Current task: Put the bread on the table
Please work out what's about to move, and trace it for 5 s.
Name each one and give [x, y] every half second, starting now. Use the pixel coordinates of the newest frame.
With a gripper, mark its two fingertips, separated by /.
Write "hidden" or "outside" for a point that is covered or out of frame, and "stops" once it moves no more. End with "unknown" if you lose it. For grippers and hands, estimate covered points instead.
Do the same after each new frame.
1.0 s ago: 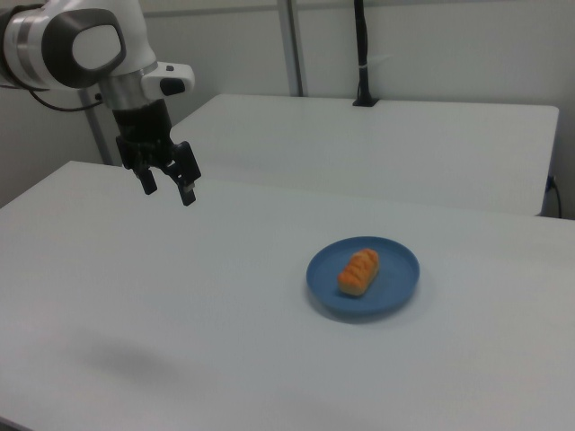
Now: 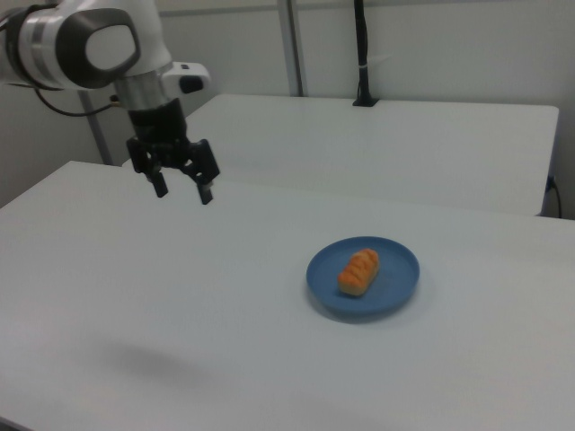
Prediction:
golden bread loaf: [358, 272] [358, 272] [358, 272] [358, 272] [358, 272] [359, 272] [359, 272] [359, 272] [359, 264] [327, 243] [302, 235]
gripper: [207, 201]/[166, 195] [283, 209]/[238, 202] [341, 225]/[296, 218] [373, 242]/[330, 237] [382, 262]/[346, 251] [376, 274]/[341, 262] [379, 273]/[349, 263] [375, 276]/[353, 269] [373, 267]/[357, 262] [353, 236]/[337, 232] [299, 236]/[283, 234]

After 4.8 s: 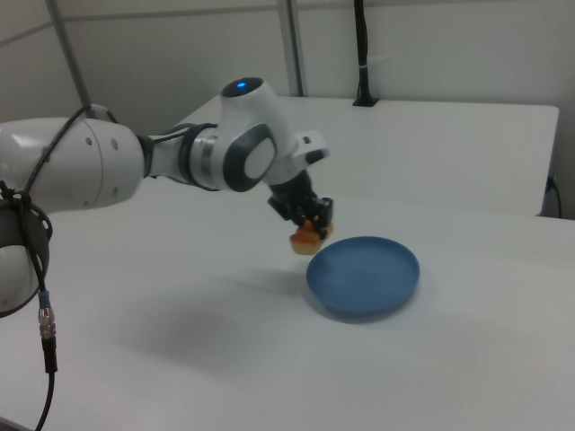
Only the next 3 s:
golden bread loaf: [311, 233] [293, 238] [275, 244] [258, 250] stops
gripper: [326, 236]/[310, 233] [278, 232]/[263, 230] [268, 243]/[253, 240] [272, 250]/[247, 244] [275, 236]/[244, 228] [244, 202]/[212, 197] [188, 193]/[152, 187]

